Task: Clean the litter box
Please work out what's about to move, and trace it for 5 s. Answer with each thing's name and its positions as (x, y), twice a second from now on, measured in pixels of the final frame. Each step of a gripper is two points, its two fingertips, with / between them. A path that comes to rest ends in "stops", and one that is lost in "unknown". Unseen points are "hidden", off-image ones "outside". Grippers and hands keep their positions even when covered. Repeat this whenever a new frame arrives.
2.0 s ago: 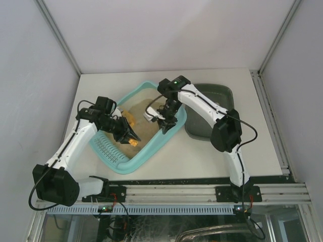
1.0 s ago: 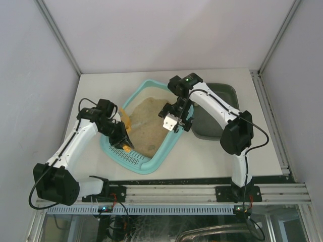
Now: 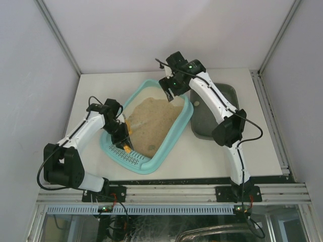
teal litter box with sand: (146, 127) (146, 127) (149, 129) (147, 132) (145, 135) (148, 131) (147, 131) stops
orange slotted scoop: (127, 131) (127, 131) (128, 131) (139, 133) (149, 135) (147, 141) (154, 142) (158, 139) (162, 132) (160, 132) (159, 130)
small gray litter clump: (151, 148) (151, 148) (157, 149) (158, 148) (159, 148) (163, 141) (163, 140) (165, 137) (168, 129) (168, 128) (167, 126)
robot's left gripper: (130, 151)/(133, 149) (131, 150)/(133, 149) (131, 150)/(133, 149) (134, 146)/(136, 146) (146, 157)/(148, 157) (150, 162)/(152, 161) (161, 156)/(162, 154) (165, 152)/(167, 149) (168, 146)/(170, 144) (162, 151)/(164, 150) (160, 150)/(161, 149)
robot's right gripper: (171, 100)/(182, 93) (178, 101)/(189, 96) (187, 102)/(189, 102) (174, 95)/(176, 93) (159, 91)/(160, 89) (152, 85)/(154, 83) (151, 85)/(152, 83) (151, 85)/(152, 83) (153, 83)/(155, 82) stops

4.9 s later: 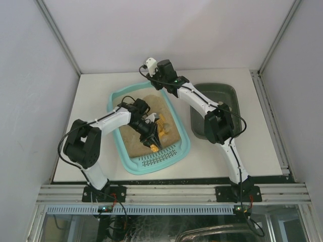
orange slotted scoop: (159, 130) (159, 126) (155, 126) (146, 119) (137, 108) (134, 104) (137, 101) (139, 109) (142, 116) (149, 102) (174, 89)
small gray litter clump: (167, 127) (167, 122) (161, 119) (152, 114) (140, 105) (134, 102) (136, 98) (133, 102) (145, 111) (154, 101) (179, 88)
robot's left gripper: (160, 150)/(162, 149) (160, 148)/(162, 147) (157, 148)/(158, 147) (151, 145)/(153, 144) (147, 127)/(147, 127) (147, 126)/(147, 125) (147, 122)/(147, 121) (150, 128)/(150, 127) (151, 140)/(152, 139) (152, 131)/(153, 130) (178, 112)/(180, 112)
robot's right gripper: (155, 82)/(157, 81) (155, 88)/(162, 82) (153, 92)/(164, 82) (158, 83)/(171, 73) (181, 92)/(195, 82) (186, 92)/(200, 82) (187, 96)/(200, 85) (187, 97)/(200, 86) (186, 98)/(198, 87) (195, 89)/(210, 81) (219, 82)/(234, 81)

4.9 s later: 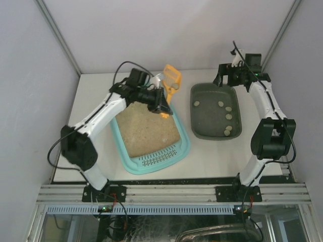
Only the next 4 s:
orange slotted scoop: (170, 87) (192, 97) (206, 103) (206, 104) (192, 86) (156, 96) (150, 107) (152, 119) (152, 121)
small gray litter clump: (175, 86) (194, 97) hidden hidden (203, 135) stops
robot's left gripper: (171, 114)/(173, 114) (187, 119)/(189, 120) (189, 123)/(190, 125) (187, 125)/(189, 127) (190, 117)/(192, 119) (160, 121)/(162, 120) (163, 125)/(164, 124) (156, 132)/(168, 123) (140, 108)/(157, 102)
robot's right gripper: (215, 82)/(230, 81) (223, 87)/(237, 87) (225, 91)/(241, 92) (227, 93)/(242, 95) (234, 91)/(251, 94) (233, 92)/(250, 94) (229, 96)/(246, 96) (225, 99)/(243, 99) (224, 99)/(242, 98)

